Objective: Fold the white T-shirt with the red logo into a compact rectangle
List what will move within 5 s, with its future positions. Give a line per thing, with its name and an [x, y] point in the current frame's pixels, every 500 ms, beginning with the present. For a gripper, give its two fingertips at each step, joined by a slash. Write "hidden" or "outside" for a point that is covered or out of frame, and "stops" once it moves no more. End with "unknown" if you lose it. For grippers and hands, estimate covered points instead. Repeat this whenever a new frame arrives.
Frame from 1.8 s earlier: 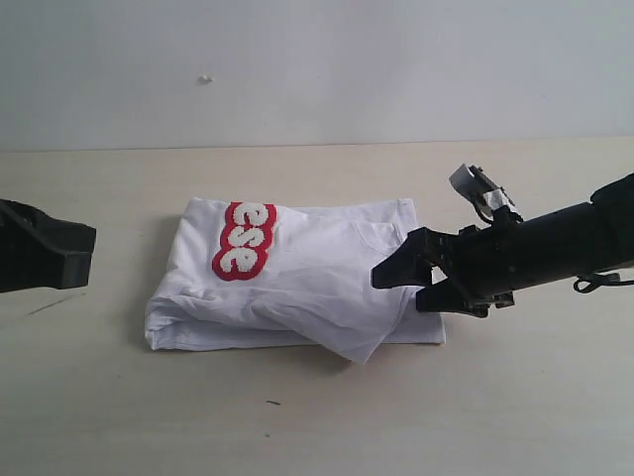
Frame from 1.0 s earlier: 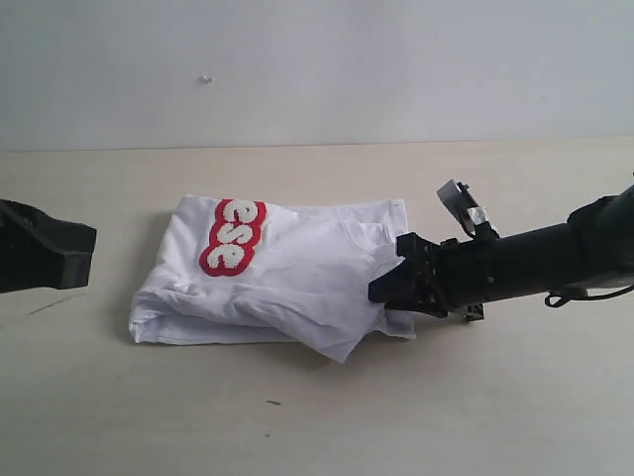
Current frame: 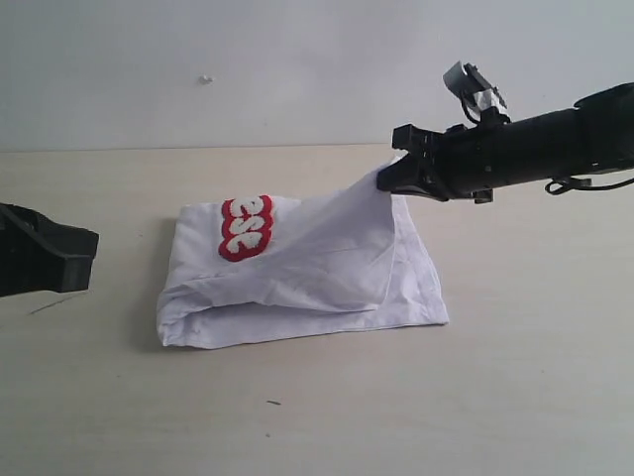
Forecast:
white T-shirt with red logo: [302, 265] [306, 265] [309, 266] [310, 266] [311, 267] [311, 267] [310, 268] [308, 272] [305, 278] stops
robot's left gripper: [95, 245]/[96, 245] [95, 245]/[96, 245] [95, 245]/[96, 245] [95, 245]/[96, 245] [96, 247]/[97, 247] [97, 250]/[98, 250] [97, 250]/[98, 251] [97, 251]/[98, 252] [97, 249]/[98, 249] outside outside
robot's right gripper: [373, 180]/[376, 182] [401, 239]/[412, 242] [380, 211]/[433, 221] [355, 259]/[356, 259] [372, 288]/[373, 288] [395, 188]/[395, 187] [403, 244]/[404, 244] [392, 284]/[392, 284] [393, 247]/[393, 247] [506, 97]/[507, 97] outside

